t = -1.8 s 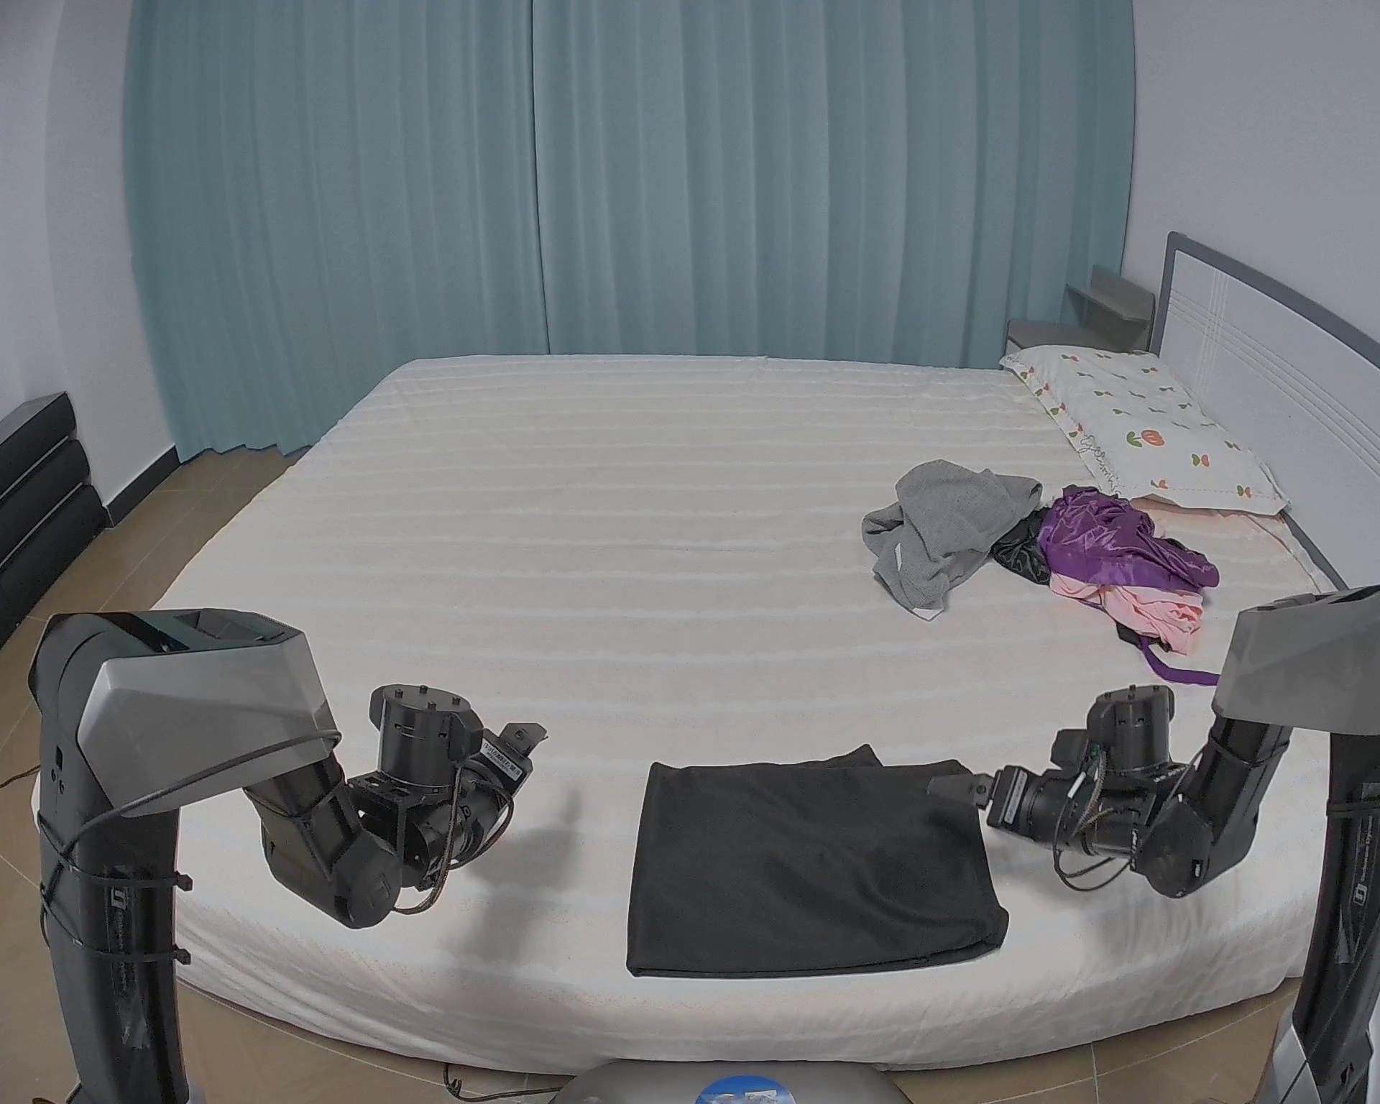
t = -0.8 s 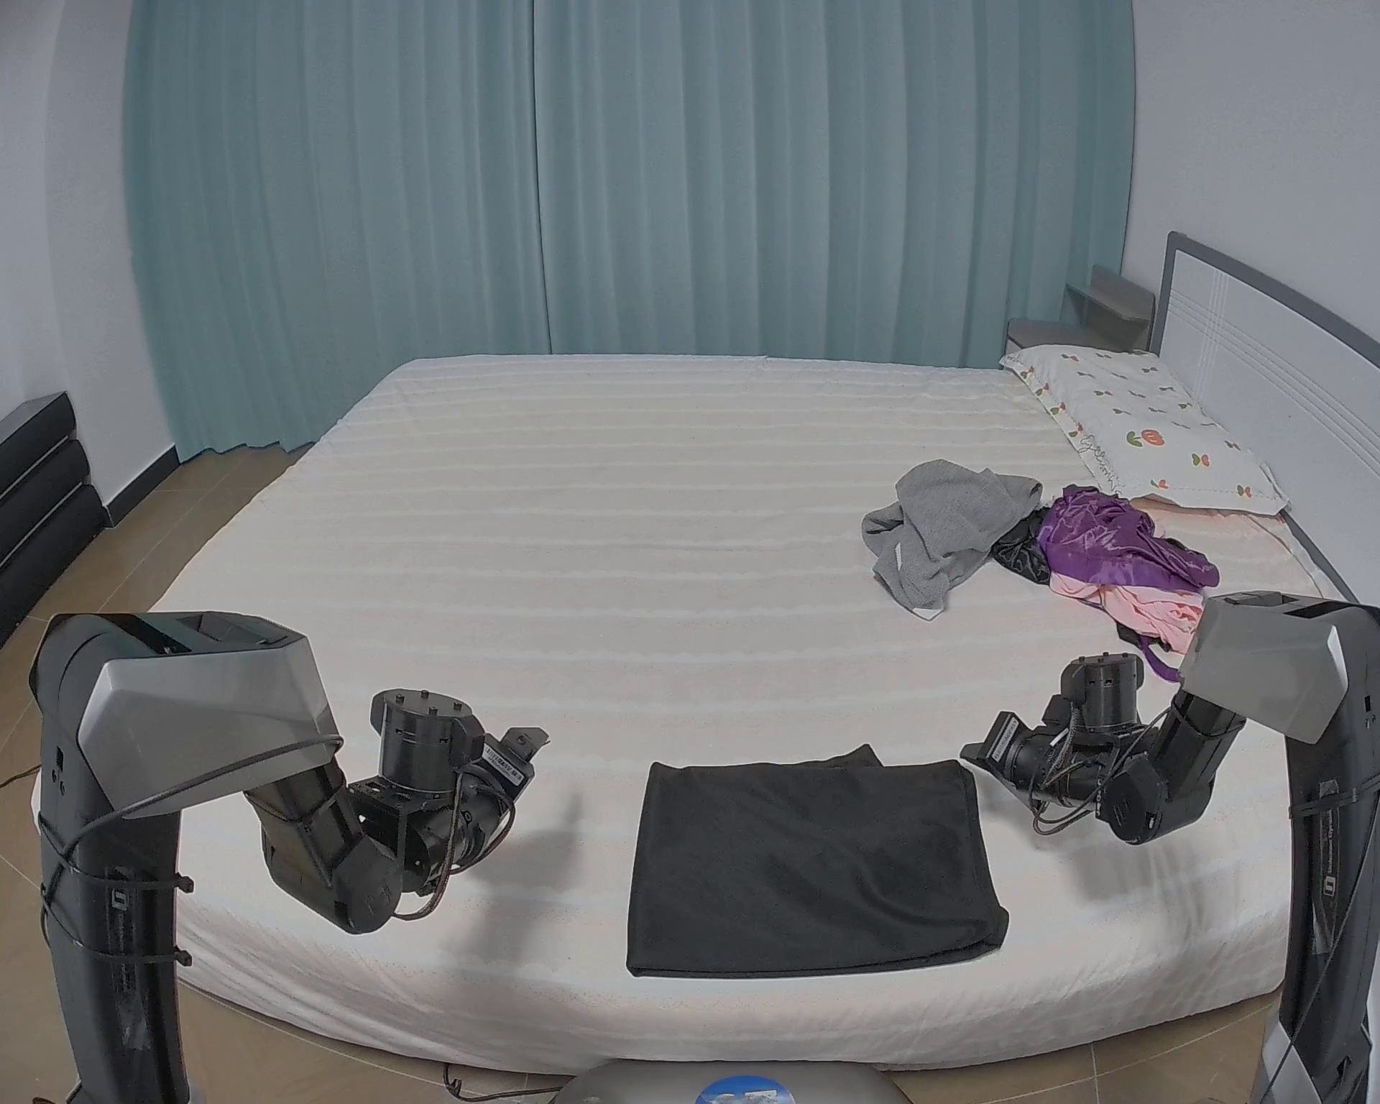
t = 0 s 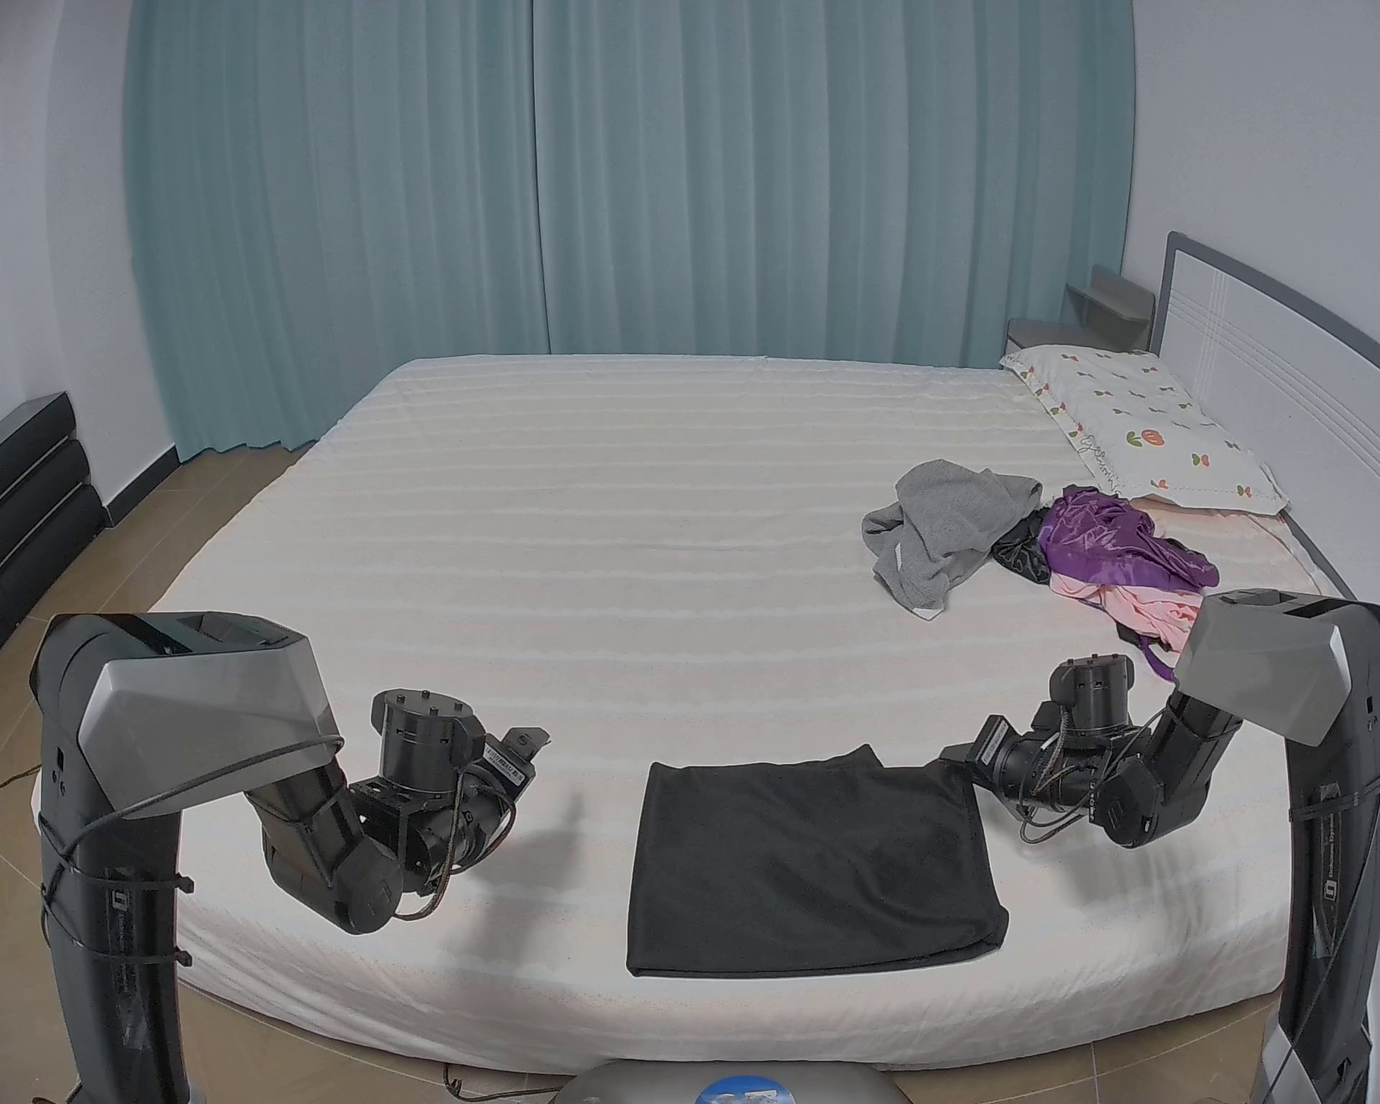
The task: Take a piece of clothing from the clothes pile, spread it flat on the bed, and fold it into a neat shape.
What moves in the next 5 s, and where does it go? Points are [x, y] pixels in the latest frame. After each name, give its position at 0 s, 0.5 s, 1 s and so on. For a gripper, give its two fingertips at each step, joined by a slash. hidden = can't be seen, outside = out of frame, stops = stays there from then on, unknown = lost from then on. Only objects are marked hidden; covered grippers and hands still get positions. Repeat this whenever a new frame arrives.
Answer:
black folded shorts: [813, 867] [815, 865] [815, 865] [815, 865] [811, 855] [806, 844] [801, 833] [735, 834] [700, 842] stops
robot's left gripper: [488, 813]/[542, 739] [489, 813]/[542, 739] [489, 813]/[542, 739] [488, 815]/[542, 741] [493, 819]/[546, 746] [496, 819]/[549, 745] [498, 814]/[550, 739] [500, 811]/[552, 736] [494, 816]/[563, 760] [507, 825]/[583, 781] [518, 831]/[598, 794]
robot's right gripper: [945, 755]/[957, 769] [961, 752]/[964, 755] [960, 745]/[965, 752] [947, 723]/[994, 778] [974, 708]/[1013, 773] stops

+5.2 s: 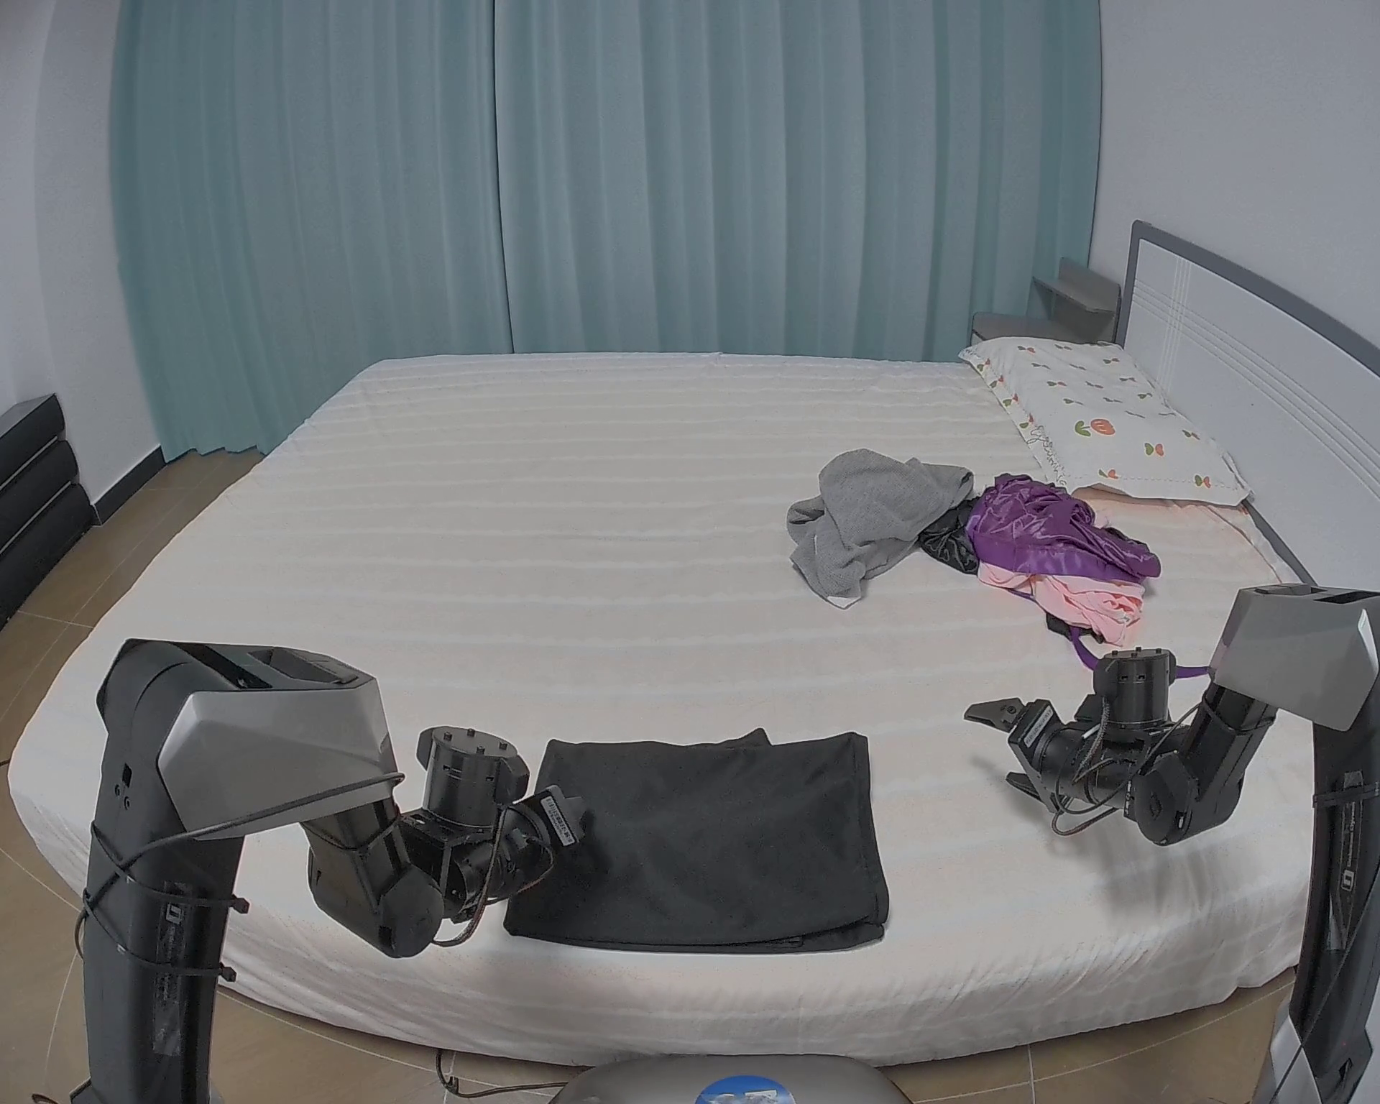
black folded shorts: [699, 845] [699, 845] [699, 844] [699, 842] [695, 840] [678, 838] [674, 838] [671, 846] stops
robot's left gripper: [536, 824]/[579, 804] [552, 816]/[557, 814] [546, 809]/[551, 806] [543, 807]/[548, 804] [527, 800]/[531, 797] [506, 804]/[511, 801] [503, 805]/[507, 802] [505, 809]/[509, 806] [477, 837]/[540, 791] [469, 834]/[533, 774] [434, 801]/[495, 733]
robot's right gripper: [969, 716]/[1010, 777] [969, 718]/[1010, 779] [969, 719]/[1010, 780] [969, 721]/[1010, 782] [968, 721]/[1010, 782] [968, 721]/[1010, 782] [968, 721]/[1010, 781] [968, 721]/[1009, 781] [969, 721]/[1010, 781] [969, 716]/[1010, 776] [995, 722]/[1037, 785]

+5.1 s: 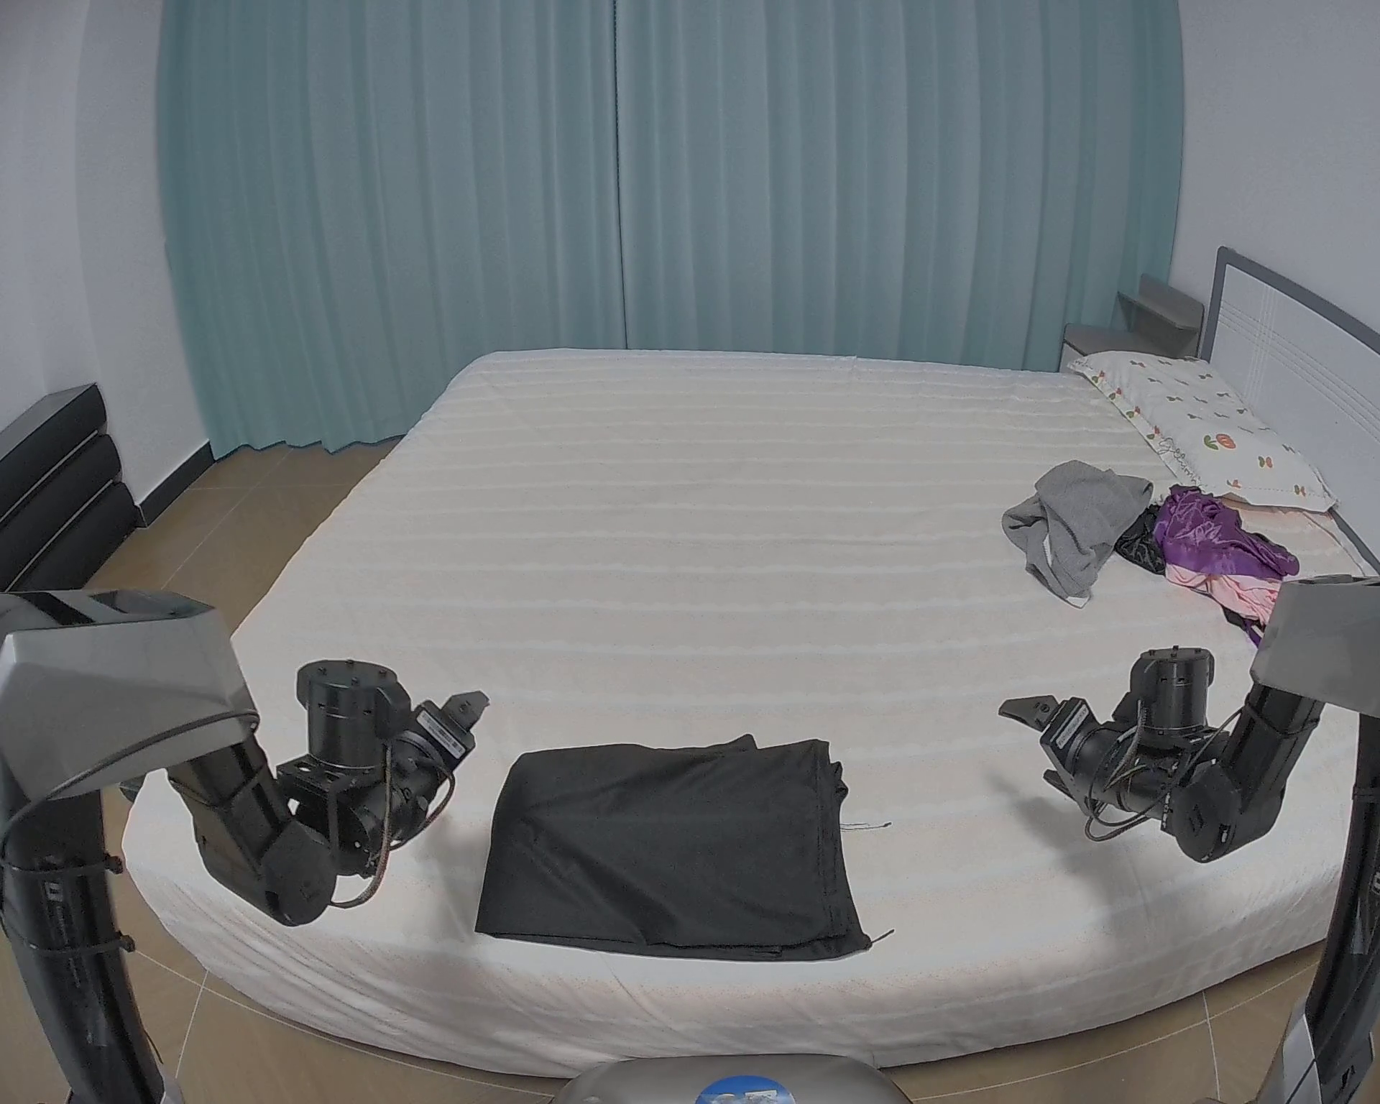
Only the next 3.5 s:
robot's left gripper: [421, 774]/[481, 703] [284, 624]/[350, 540] [82, 645]/[142, 576] outside outside outside [39, 903]/[132, 946] [69, 919]/[166, 974]
robot's right gripper: [1005, 711]/[1048, 775] [1102, 635]/[1143, 703] [1238, 726]/[1284, 749] [1298, 892]/[1363, 839] [1345, 883]/outside [1324, 899]/outside [1312, 911]/outside [1298, 926]/[1370, 880]

